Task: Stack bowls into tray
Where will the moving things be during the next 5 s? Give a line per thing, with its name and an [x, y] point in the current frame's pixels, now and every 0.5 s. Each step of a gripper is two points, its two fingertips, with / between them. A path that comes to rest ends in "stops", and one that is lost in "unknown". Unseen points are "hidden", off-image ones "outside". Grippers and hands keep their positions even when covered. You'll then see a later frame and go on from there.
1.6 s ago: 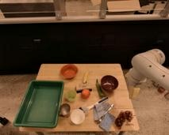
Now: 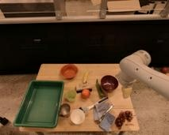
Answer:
robot gripper: [126, 97]/[116, 76] [125, 97]/[114, 77] [124, 97]/[112, 77] [123, 96]/[110, 77] [122, 96]/[108, 78] [122, 95]/[107, 78] [127, 92]/[112, 77] [128, 91]/[111, 78] [127, 91]/[112, 78] [126, 90]/[112, 79] [124, 89]/[112, 79]

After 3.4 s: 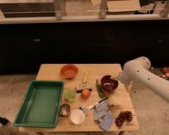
robot gripper: [128, 91]/[111, 77] [127, 91]/[112, 78] [126, 90]/[112, 78] [125, 89]/[112, 79] [123, 88]/[113, 79] [122, 88]/[113, 80] [121, 87]/[113, 80] [119, 86]/[114, 81] [118, 86]/[114, 81] [117, 85]/[114, 82] [116, 84]/[115, 82]

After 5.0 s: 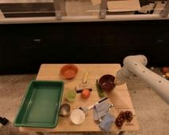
dark maroon bowl: [107, 82] [105, 81] [102, 80] [99, 78] [97, 77] [94, 76] [91, 74] [89, 73] [86, 72] [84, 71] [81, 70]
robot gripper: [116, 84]/[115, 82] [113, 83]/[112, 81] [110, 81]/[109, 80] [108, 80]/[107, 78] [105, 78]/[104, 77] [102, 77]/[101, 75] [100, 75]/[99, 74] [97, 74]/[96, 73] [94, 73]/[93, 71] [92, 71]/[91, 70] [89, 71]/[88, 69]

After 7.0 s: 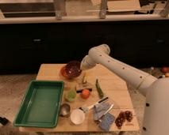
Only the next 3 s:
dark maroon bowl: [73, 69] [71, 69] [69, 69] [69, 69] [70, 69] [70, 71] [70, 71]
robot gripper: [81, 70]/[80, 68] [79, 70]/[78, 69] [77, 69]/[76, 67] [77, 69]/[76, 67] [78, 69]/[76, 67] [81, 71]/[73, 66] [85, 75]/[70, 65]

